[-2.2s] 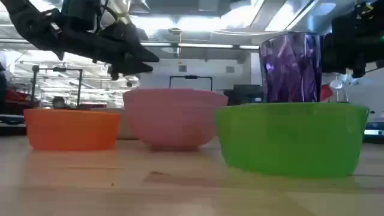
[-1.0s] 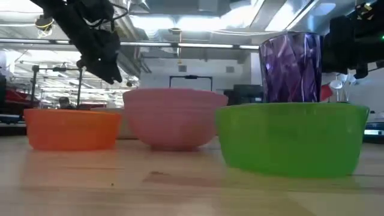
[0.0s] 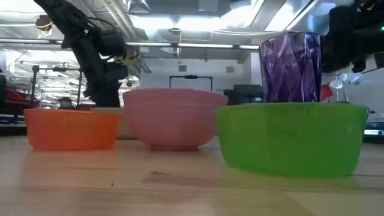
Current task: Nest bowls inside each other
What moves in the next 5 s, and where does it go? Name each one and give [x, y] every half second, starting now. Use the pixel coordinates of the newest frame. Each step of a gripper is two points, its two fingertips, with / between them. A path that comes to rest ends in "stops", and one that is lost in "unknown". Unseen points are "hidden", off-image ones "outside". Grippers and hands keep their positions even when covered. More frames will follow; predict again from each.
beige bowl: [125, 123] [124, 123] [141, 110] [179, 91] [220, 82] [237, 103] [228, 112] hidden hidden hidden hidden
left gripper: [119, 114]/[112, 115] [116, 119]/[111, 120] [133, 104]/[129, 105] [168, 85]/[165, 86] [205, 78]/[202, 80] [222, 99]/[219, 100] [208, 108]/[204, 110] [196, 110]/[189, 112] [194, 99]/[184, 102] [171, 80]/[166, 88] [166, 78]/[160, 88]
right gripper: [291, 55]/[293, 63] [291, 55]/[293, 63] [291, 55]/[293, 63] [291, 55]/[293, 63] [291, 55]/[293, 63] [291, 55]/[293, 63] [291, 55]/[293, 63] [291, 55]/[293, 63] [290, 53]/[292, 61] [284, 44]/[287, 52] [280, 41]/[283, 48]

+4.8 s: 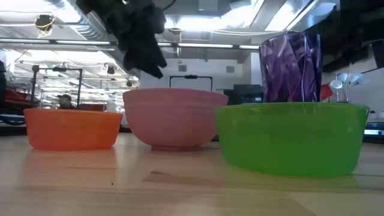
pink bowl: [175, 118] [175, 118] [175, 118] [169, 113] [177, 83] [191, 81] [198, 86] [201, 98] [205, 105] [203, 111] [204, 113]
left gripper: [166, 66]/[162, 77] [166, 96]/[156, 104] [173, 100]/[158, 109] [157, 101]/[150, 106] [162, 72]/[159, 74] [178, 79]/[175, 80] [187, 86]/[184, 87] [190, 99]/[187, 100] [201, 101]/[194, 104] [205, 93]/[195, 97] [204, 93]/[198, 96]
right gripper: [281, 41]/[283, 48] [280, 41]/[282, 48] [282, 42]/[284, 49] [286, 20]/[287, 29] [287, 13]/[288, 22] [283, 19]/[285, 27] [259, 15]/[260, 22] [244, 24]/[247, 30] [241, 25]/[245, 31] stops

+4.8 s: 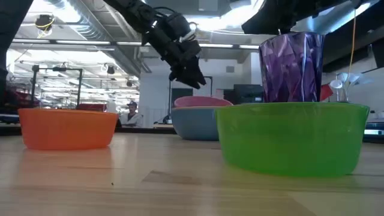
left gripper: [205, 84]/[199, 89] [202, 107]/[196, 108] [193, 76]/[187, 78] [173, 60]/[168, 67] [175, 59]/[170, 74] [198, 51]/[192, 72] [214, 44]/[208, 71] [226, 53]/[218, 82] [217, 39]/[212, 66] [192, 16]/[190, 39] [175, 4]/[175, 21]
right gripper: [242, 26]/[245, 32] [241, 29]/[245, 35] [242, 32]/[246, 37] [242, 24]/[244, 32] [242, 11]/[242, 21] outside outside outside [321, 51]/[315, 46] outside [354, 70]/[321, 70]

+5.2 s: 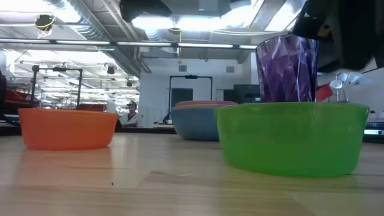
green bowl: [292, 139] [292, 139] [292, 139] [238, 81] [188, 32] [198, 68] [202, 88] [206, 96] [203, 103] hidden hidden
left gripper: [170, 0]/[172, 14] [163, 5]/[158, 23] [151, 0]/[149, 11] [137, 0]/[134, 11] [130, 0]/[127, 8] [126, 32]/[121, 39] [126, 41]/[121, 48] [128, 38]/[123, 45] [126, 39]/[121, 46] [114, 34]/[115, 45] [87, 75]/[83, 83]
right gripper: [354, 70]/[321, 70] [307, 85]/[300, 75] [337, 141]/[311, 143] [254, 55]/[250, 53] [188, 22]/[190, 20] [197, 62]/[199, 61] [201, 86]/[203, 84] [205, 94]/[206, 92] [202, 90]/[209, 89] [205, 51]/[209, 47] outside

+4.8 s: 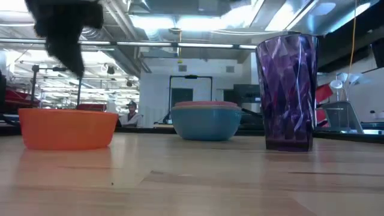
left gripper: [83, 71]/[80, 78] [91, 81]/[88, 89] [116, 66]/[110, 73] [126, 60]/[120, 66] stops
right gripper: outside outside [208, 86]/[212, 83] [207, 90]/[212, 87] [207, 101]/[212, 98] [207, 111]/[211, 108] [207, 115]/[211, 112] [205, 116]/[209, 113] [202, 117]/[206, 114] [199, 118]/[203, 116] [196, 118]/[201, 116]

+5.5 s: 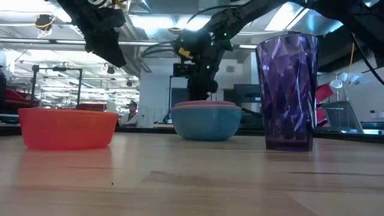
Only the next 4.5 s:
green bowl: hidden hidden hidden [206, 100] [203, 52] [191, 82] [163, 103] [172, 128] [167, 133] [166, 133]
left gripper: [126, 63]/[119, 68] [126, 63]/[119, 68] [126, 63]/[120, 68] [127, 62]/[121, 67] [127, 62]/[121, 67] [113, 50]/[109, 56] [104, 55]/[100, 64] [104, 55]/[101, 64] [95, 83]/[93, 94] [109, 57]/[107, 70]
right gripper: [194, 118]/[199, 115] [199, 121]/[202, 119] [203, 121]/[205, 119] [203, 92]/[206, 91] [200, 46]/[202, 44] [177, 74]/[180, 71] [158, 83]/[164, 79] [158, 98]/[164, 93] [158, 74]/[163, 70] [162, 91]/[167, 86]

